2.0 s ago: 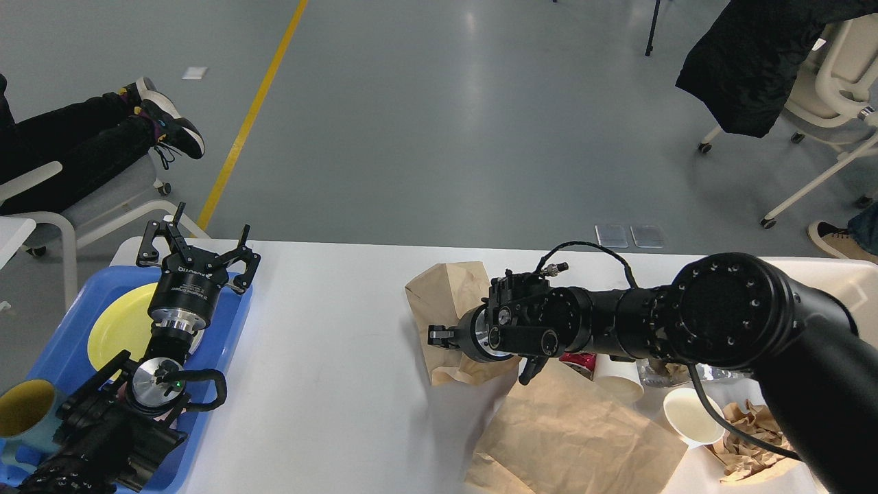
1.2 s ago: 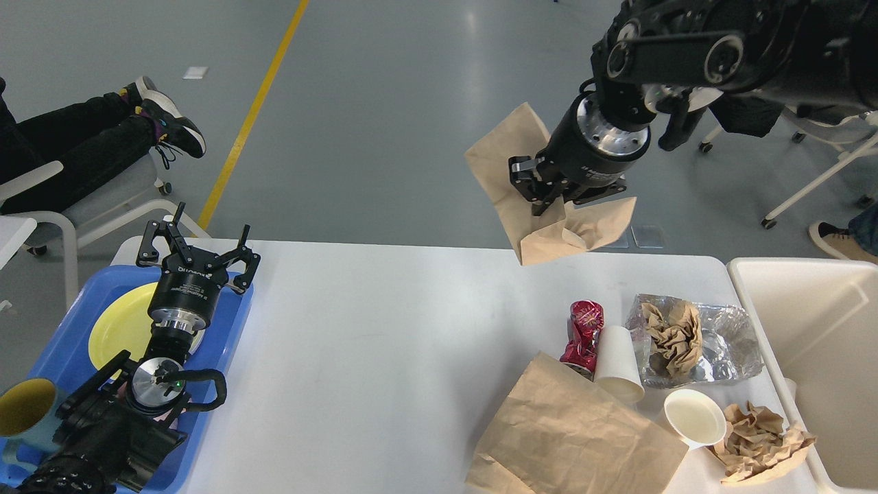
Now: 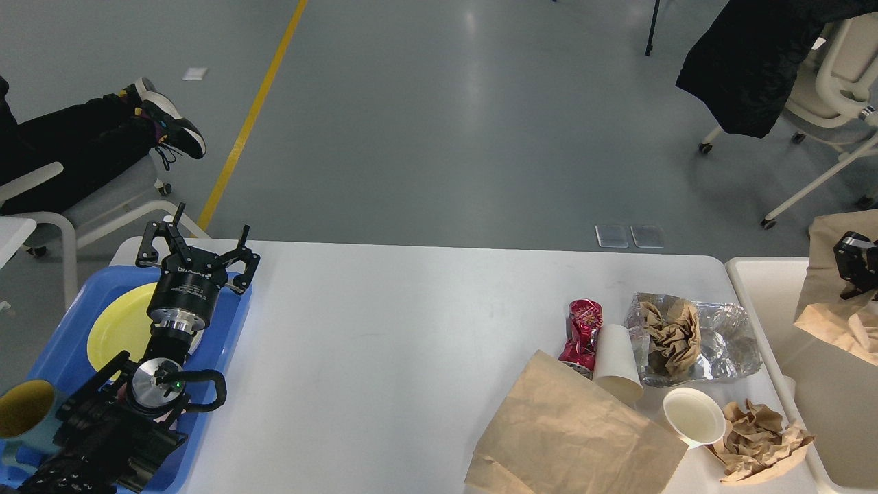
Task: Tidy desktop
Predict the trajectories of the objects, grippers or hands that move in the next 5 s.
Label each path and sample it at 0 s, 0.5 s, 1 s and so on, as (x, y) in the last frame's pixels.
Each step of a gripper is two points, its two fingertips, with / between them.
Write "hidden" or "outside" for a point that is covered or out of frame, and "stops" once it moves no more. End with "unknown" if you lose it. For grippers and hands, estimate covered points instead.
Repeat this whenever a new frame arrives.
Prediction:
small brown paper bag: (853, 285) (864, 367) (851, 392) (843, 428) (837, 447) (837, 447) (837, 447) (837, 447) (837, 447) hidden hidden
large flat brown paper bag: (571, 439) (571, 439) (571, 439) (571, 439) (571, 439) (571, 439) (571, 439) (571, 439) (570, 439) (560, 442) (559, 456)
robot's right gripper: (869, 305)/(869, 305) (860, 362)/(860, 362) (832, 403)/(832, 403) (817, 376)/(866, 420) (839, 326)/outside (727, 271)/(797, 290) (643, 297)/(723, 311) (633, 355)/(705, 385) (642, 445)/(703, 483) (604, 467)/outside outside

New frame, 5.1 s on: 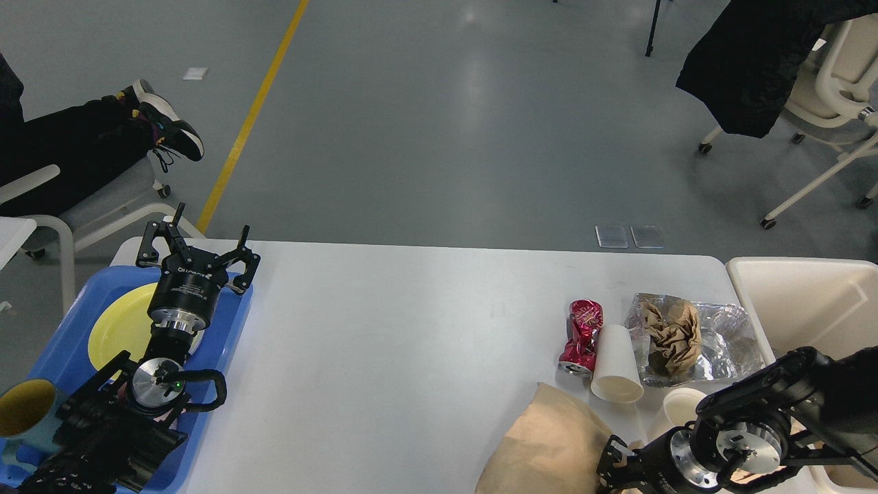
large flat brown paper bag: (558, 458) (544, 452) (550, 408) (644, 284) (781, 242) (867, 318) (844, 383) (838, 395) (845, 435) (846, 442) (846, 442)
robot's right gripper: outside outside (596, 429)/(596, 429) (686, 275)/(686, 275) (872, 243)/(872, 243) outside outside (844, 394)/outside (850, 376)/outside (814, 294)/(876, 326) (665, 287)/(738, 294)

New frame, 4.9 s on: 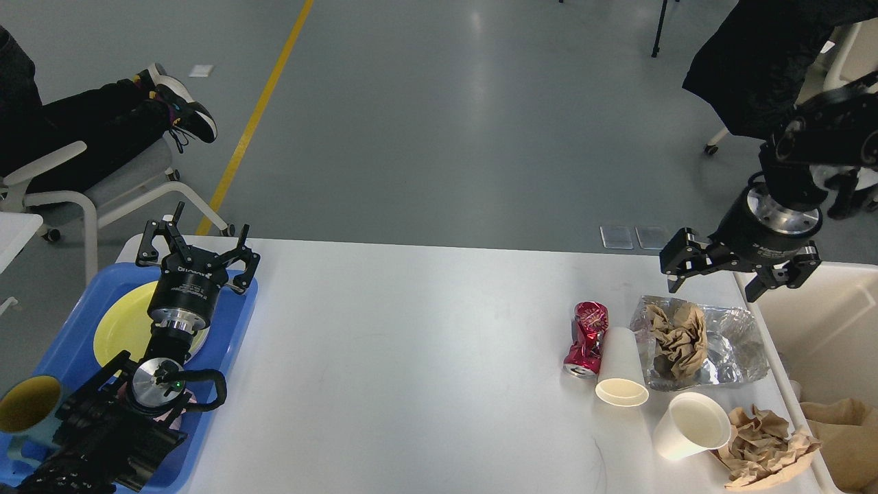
aluminium foil tray: (696, 340) (696, 340) (696, 340) (696, 340) (695, 340) (691, 341) (690, 346) (699, 322) (707, 299) (717, 279) (801, 285)
crumpled brown paper wad: (672, 338) (672, 338) (672, 338) (672, 338) (673, 338) (674, 338) (675, 336) (682, 313) (690, 290) (699, 272) (788, 275)
robot's right gripper: (680, 291)/(752, 298) (659, 297)/(737, 309) (673, 287)/(751, 300) (712, 319)/(768, 360) (716, 354)/(753, 400) (704, 370)/(729, 407) (711, 391)/(711, 391) (716, 392)/(716, 392) (737, 345)/(737, 345) (779, 311)/(779, 311) (848, 314)/(848, 314)

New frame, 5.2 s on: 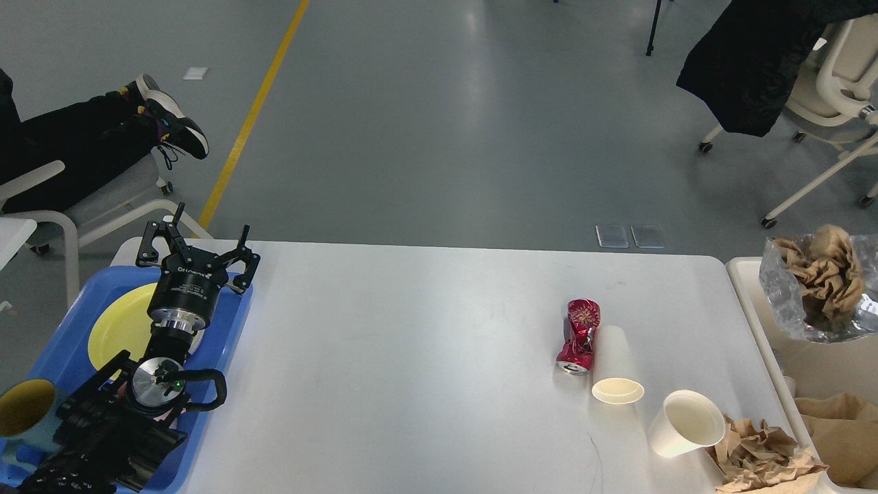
aluminium foil tray: (833, 287) (856, 341) (867, 384) (861, 435) (857, 461) stops
crumpled brown paper wad: (822, 276) (847, 332) (861, 375) hidden hidden hidden hidden hidden hidden hidden hidden
robot's right gripper: outside outside outside outside outside (727, 278)/(800, 292) (672, 285)/(756, 294) (688, 308)/(772, 324) (712, 384)/(786, 414) (705, 421)/(770, 456) (709, 433)/(747, 455)

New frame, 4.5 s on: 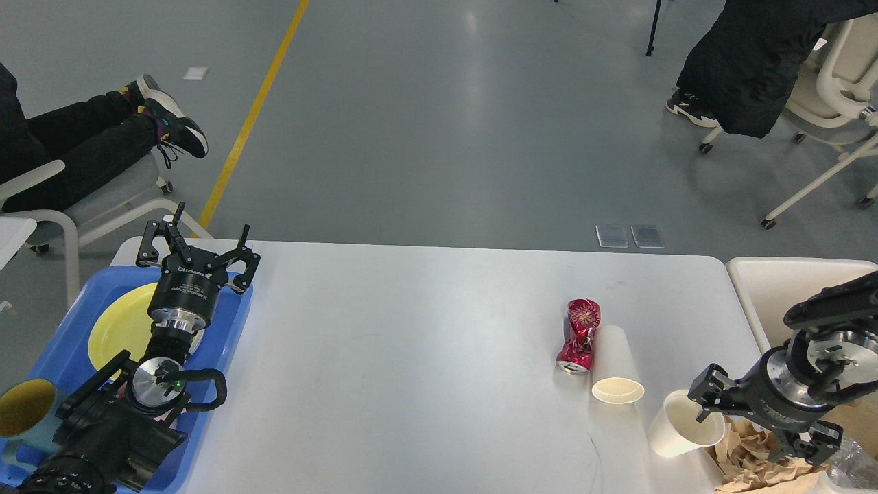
white paper cup: (686, 421) (689, 421) (686, 420) (670, 384) (705, 306) (766, 297) (829, 320) (856, 362) (840, 414) (843, 430) (845, 446)
robot's right gripper: (705, 420)/(771, 456) (710, 433)/(748, 455) (704, 445)/(704, 445) (688, 422)/(688, 422) (713, 323)/(713, 323) (764, 288)/(764, 288) (863, 326)/(863, 326) outside (864, 422)/(864, 422) (849, 395)/outside (851, 368)/outside

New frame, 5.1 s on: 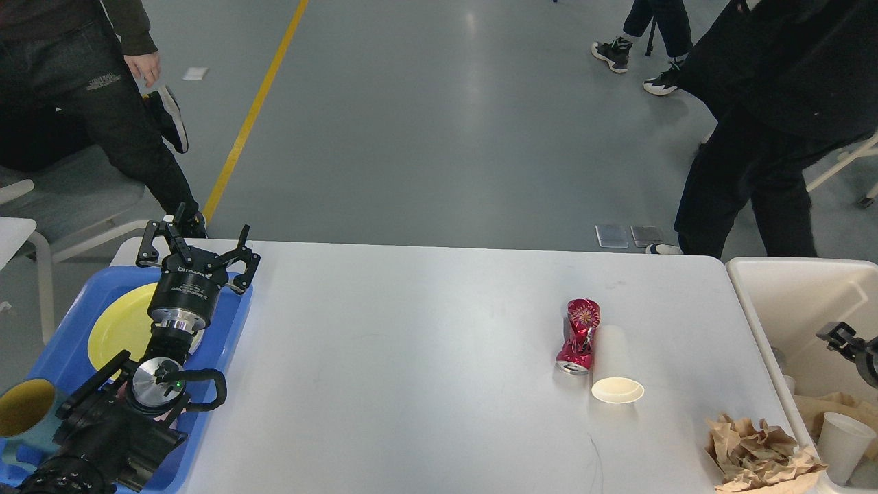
crumpled brown paper sheet: (764, 458) (764, 458) (764, 458) (764, 458) (764, 458) (764, 458) (762, 456) (760, 453) (754, 433) (761, 381) (808, 357)
robot's right gripper: (839, 346)/outside (734, 290)/(802, 318) (682, 307)/(767, 325) (686, 299)/(769, 323) (735, 370)/(808, 410) (764, 441)/outside (726, 446)/outside (752, 477)/(752, 477) (755, 474)/(755, 474) (755, 411)/(755, 411) (777, 364)/(777, 364)

